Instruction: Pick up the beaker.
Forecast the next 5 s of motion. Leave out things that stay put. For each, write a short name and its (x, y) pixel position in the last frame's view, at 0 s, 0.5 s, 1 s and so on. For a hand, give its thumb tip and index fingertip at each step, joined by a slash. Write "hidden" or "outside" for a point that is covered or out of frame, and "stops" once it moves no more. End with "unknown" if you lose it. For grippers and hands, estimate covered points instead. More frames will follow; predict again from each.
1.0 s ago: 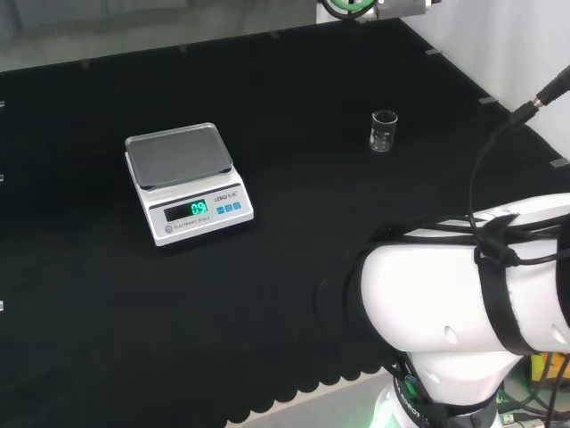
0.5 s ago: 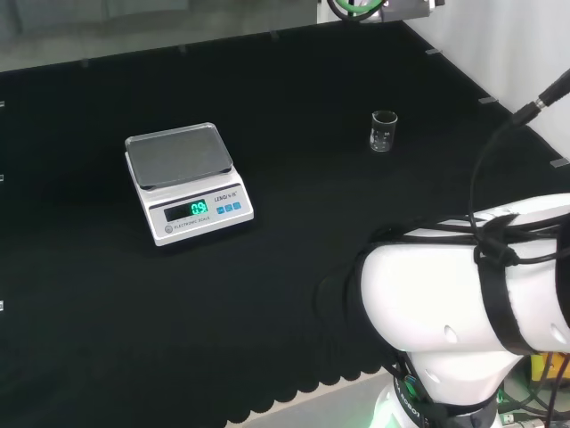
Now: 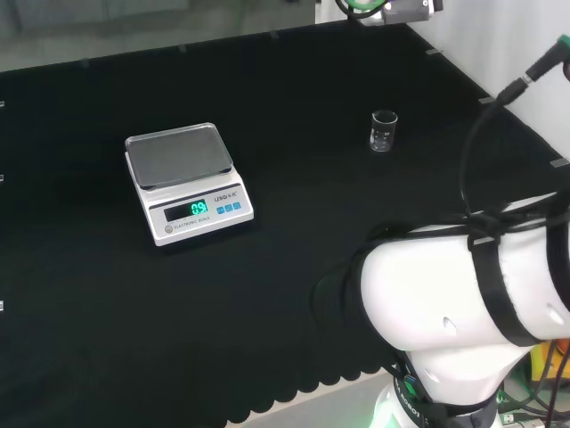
five-fingered robot hand: outside (292, 6)/(385, 14) (304, 14)/(391, 24) (323, 26)/(402, 40) (340, 43)/(411, 60) (348, 62)/(413, 78) (352, 83)/(413, 98) (349, 97)/(409, 109) (345, 109)/(404, 119) (347, 125)/(399, 128) (355, 133)/(396, 132)

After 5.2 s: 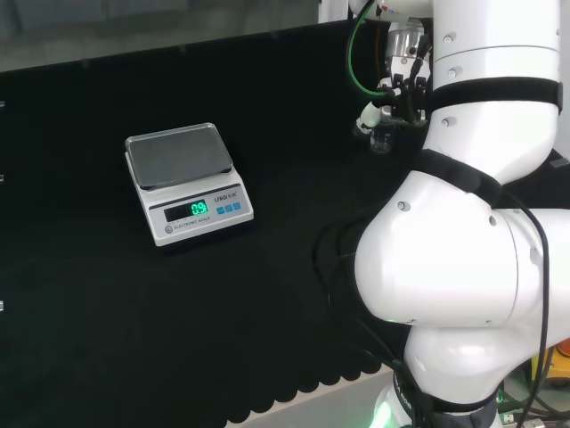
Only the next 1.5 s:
small glass beaker: (383, 133) (380, 136) (379, 131) (377, 116)
five-fingered robot hand: (359, 135)/(395, 133) (365, 136)/(394, 134) (365, 131)/(393, 129) (362, 115)/(392, 112)

